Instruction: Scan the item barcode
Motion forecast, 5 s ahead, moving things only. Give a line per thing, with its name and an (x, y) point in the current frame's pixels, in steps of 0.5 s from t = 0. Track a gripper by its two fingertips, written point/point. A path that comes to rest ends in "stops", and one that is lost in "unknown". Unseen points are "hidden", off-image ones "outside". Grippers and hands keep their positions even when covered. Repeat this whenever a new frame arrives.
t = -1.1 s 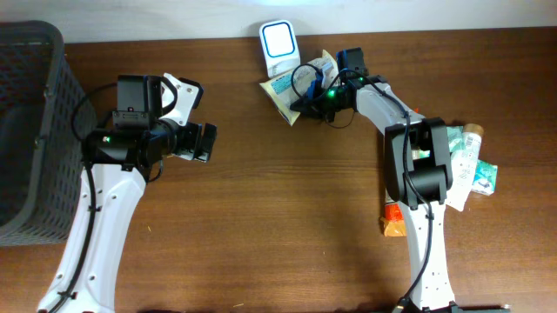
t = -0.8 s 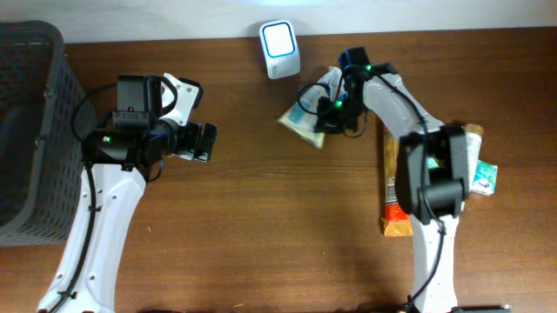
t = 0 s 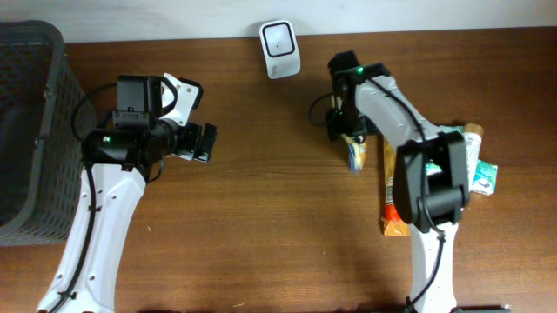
yellow and white snack bag: (352, 139) (306, 110) (311, 83) (309, 53) (297, 48) (385, 114) (439, 173) (421, 183) stops
robot's right gripper: (336, 135)/(362, 132) (297, 123)/(297, 123) (304, 94)/(305, 94) (305, 44)/(305, 44) (307, 45)/(307, 45) (388, 98)/(388, 98) (431, 143)/(478, 142) (388, 122)/(439, 105) (387, 163)/(441, 141) (368, 198)/(410, 184) (368, 198)/(411, 184)

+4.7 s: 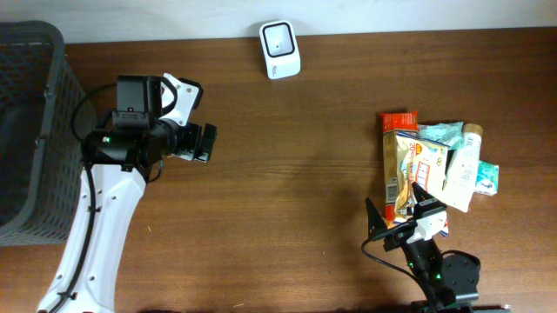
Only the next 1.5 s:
robot's left gripper: (172, 120)/(214, 135) (148, 126)/(200, 141) (150, 194)/(198, 201) (150, 194)/(198, 201)

